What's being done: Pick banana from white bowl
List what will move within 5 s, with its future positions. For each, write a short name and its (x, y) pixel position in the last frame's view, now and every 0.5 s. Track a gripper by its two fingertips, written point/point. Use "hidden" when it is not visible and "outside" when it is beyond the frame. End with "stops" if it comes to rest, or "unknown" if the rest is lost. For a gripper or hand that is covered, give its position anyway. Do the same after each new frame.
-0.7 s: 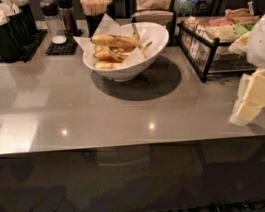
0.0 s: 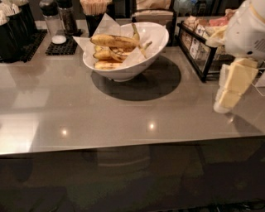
robot gripper: (219, 110)/(207, 43) (172, 88)/(149, 34) (142, 76)/(116, 28) (128, 71)/(103, 25) (124, 70)/(104, 26) (112, 62)/(95, 22) (105, 52)/(93, 9) (105, 56)/(95, 15) (104, 60)/(96, 23) (102, 59)/(97, 31) (100, 53)/(98, 34)

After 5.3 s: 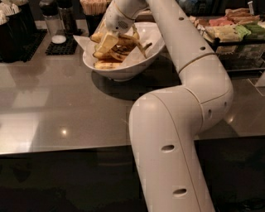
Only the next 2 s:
brown-spotted banana: (118, 40) (123, 33) (130, 28) (139, 24) (147, 20)
robot gripper: (99, 50)/(98, 35) (104, 43)/(103, 27) (110, 37)/(110, 21) (117, 30)/(118, 16) (123, 24)/(125, 11)

